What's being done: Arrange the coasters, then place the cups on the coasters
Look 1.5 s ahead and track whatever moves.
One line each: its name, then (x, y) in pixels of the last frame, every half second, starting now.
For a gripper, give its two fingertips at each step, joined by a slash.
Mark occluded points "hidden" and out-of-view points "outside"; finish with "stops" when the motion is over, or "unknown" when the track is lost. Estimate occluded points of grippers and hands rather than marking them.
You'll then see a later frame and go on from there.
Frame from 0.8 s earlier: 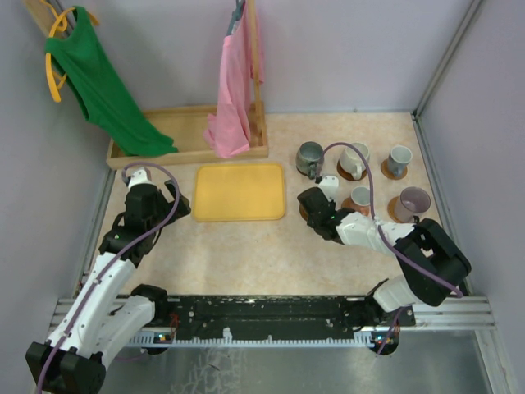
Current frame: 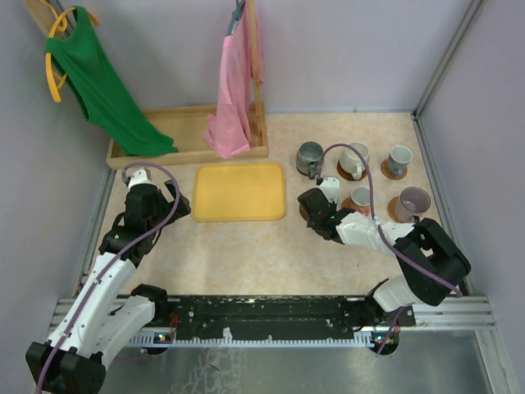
robot's right gripper: (316, 217)/(324, 218) (311, 201)/(331, 204) (306, 196)/(332, 198) (304, 190)/(330, 192)

